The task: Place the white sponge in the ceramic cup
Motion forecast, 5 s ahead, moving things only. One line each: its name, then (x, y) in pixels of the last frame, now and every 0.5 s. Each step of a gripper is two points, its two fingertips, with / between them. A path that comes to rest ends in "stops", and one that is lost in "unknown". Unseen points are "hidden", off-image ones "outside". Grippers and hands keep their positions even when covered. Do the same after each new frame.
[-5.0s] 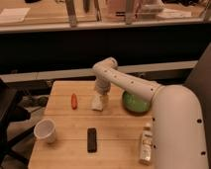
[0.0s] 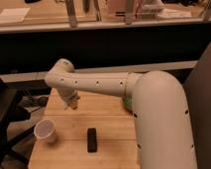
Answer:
white sponge: (69, 103) (68, 103) (67, 102) (66, 102) (65, 102) (64, 101) (63, 101) (62, 100) (61, 100) (60, 100) (59, 99)
robot's right gripper: (74, 107)/(73, 106) (70, 109)/(70, 108) (71, 110)/(69, 107) (72, 110)/(69, 107) (72, 108)/(70, 106) (72, 108)/(69, 104) (71, 107)/(68, 103) (69, 105)/(67, 103) (68, 104)/(66, 102) (68, 104)/(65, 101) (67, 103)/(65, 100)

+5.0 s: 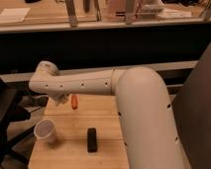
white sponge: (59, 99) (57, 101) (55, 103) (53, 105) (51, 107) (49, 109) (47, 112) (45, 114) (43, 116) (41, 118) (40, 120)
robot's right gripper: (67, 103)/(65, 100) (63, 103)/(62, 102) (58, 108)/(57, 107) (49, 115)/(48, 114) (52, 116)/(51, 115) (48, 118)/(47, 117) (48, 119)/(47, 118) (48, 120)/(47, 119) stops

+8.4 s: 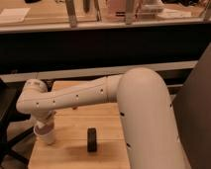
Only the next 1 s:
robot's right gripper: (51, 124)/(49, 122) (53, 125)/(47, 120) (57, 128)/(41, 115)

